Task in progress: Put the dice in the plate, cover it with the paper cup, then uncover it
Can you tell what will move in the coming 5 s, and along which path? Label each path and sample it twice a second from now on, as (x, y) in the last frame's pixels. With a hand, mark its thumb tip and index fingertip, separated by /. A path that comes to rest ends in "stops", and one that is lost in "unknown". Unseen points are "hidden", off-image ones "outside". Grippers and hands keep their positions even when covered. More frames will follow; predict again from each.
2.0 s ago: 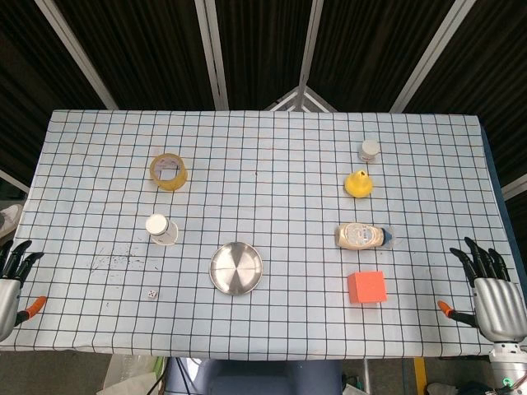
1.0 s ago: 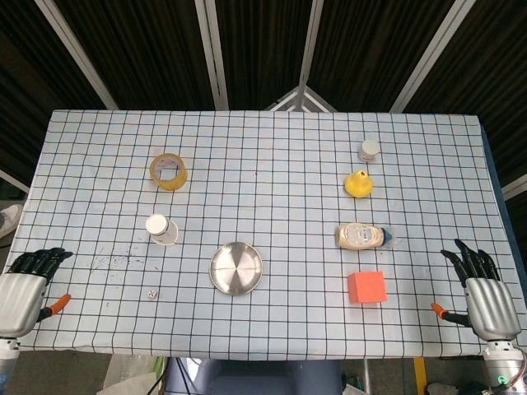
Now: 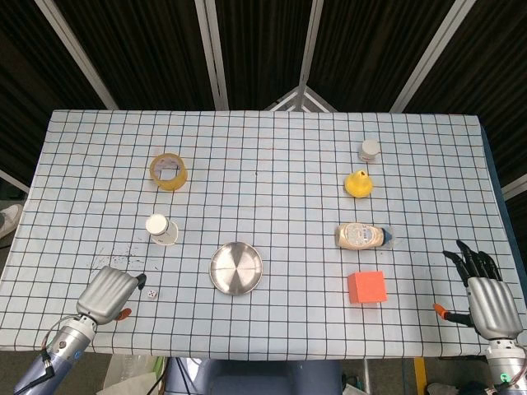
small white dice: (152, 294) (152, 294) (152, 294) (152, 294) (152, 294) (155, 291) (170, 278) (202, 267) hidden (236, 267) (236, 267)
left robot hand: (130, 310)/(141, 287) (138, 302)/(147, 279) (143, 300)/(152, 281) (149, 299)/(155, 284) (152, 299)/(157, 286) (155, 295)/(159, 285) (170, 282)/(173, 272) (202, 272)/(205, 262) (228, 270)/(233, 261) (228, 277)/(241, 251) (189, 261)/(201, 224)

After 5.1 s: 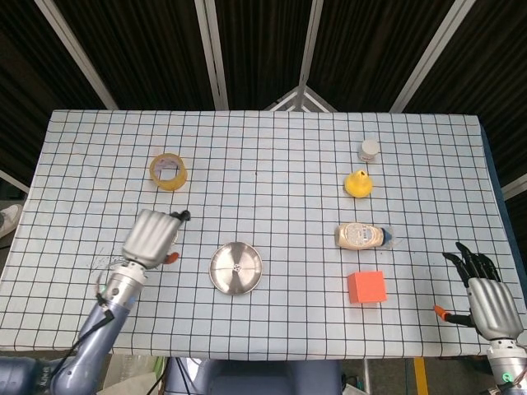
white paper cup: (162, 230) (162, 230) (162, 230) (162, 230) (162, 230) (162, 230) (162, 230) (163, 229) (168, 228) (191, 231) (221, 250)
left robot hand: (177, 255)/(188, 217) (118, 229)/(122, 195) (148, 228)/(153, 196) (151, 236)/(159, 199) (156, 241)/(165, 205) (162, 242)/(171, 209) (156, 240)/(164, 207) (156, 240)/(165, 209) (163, 237)/(170, 210) (181, 241)/(188, 213) (211, 258)/(221, 232)

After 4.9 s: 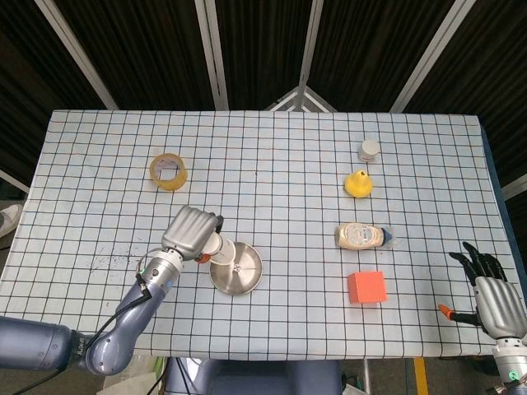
white paper cup: (218, 249) (231, 257) (236, 262) (236, 263) (237, 259) (244, 265) (249, 275) (240, 269) (240, 268) (245, 272) (244, 268)
round steel plate: (236, 268) (236, 268) (236, 268) (236, 268) (236, 267) (238, 268) (243, 277) (237, 272) stops
left robot hand: (208, 257)/(217, 230) (223, 265)/(233, 240) (229, 270)/(241, 246) (231, 271)/(243, 248) (233, 267)/(245, 245) (240, 276)/(253, 253) (248, 287)/(257, 263) (239, 281)/(248, 258) (238, 280)/(246, 257) (244, 286)/(252, 262) (240, 278)/(250, 256)

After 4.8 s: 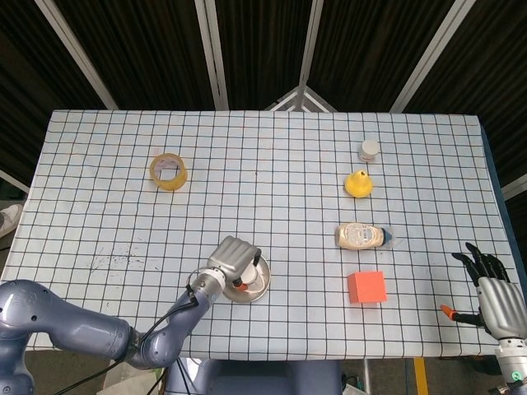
white paper cup: (249, 274) (235, 258) (236, 263) (249, 279) (246, 281) (249, 276) (209, 253) (157, 229) (155, 223) (171, 223) (169, 225)
round steel plate: (244, 276) (229, 265) (229, 266) (245, 286) (241, 284) (234, 276) stops
left robot hand: (246, 287)/(255, 263) (230, 265)/(241, 244) (231, 269)/(245, 249) (249, 290)/(257, 269) (245, 293)/(254, 272) (247, 288)/(255, 265) (206, 265)/(213, 241) (155, 240)/(158, 216) (155, 234)/(157, 209) (168, 234)/(173, 201) (163, 234)/(170, 194)
right robot hand: (441, 306)/(452, 254) (441, 307)/(451, 254) (441, 307)/(452, 255) (440, 307)/(450, 257) (440, 307)/(450, 257) (439, 308)/(449, 257) (439, 308)/(448, 257) (438, 308)/(446, 257) (437, 309)/(444, 258) stops

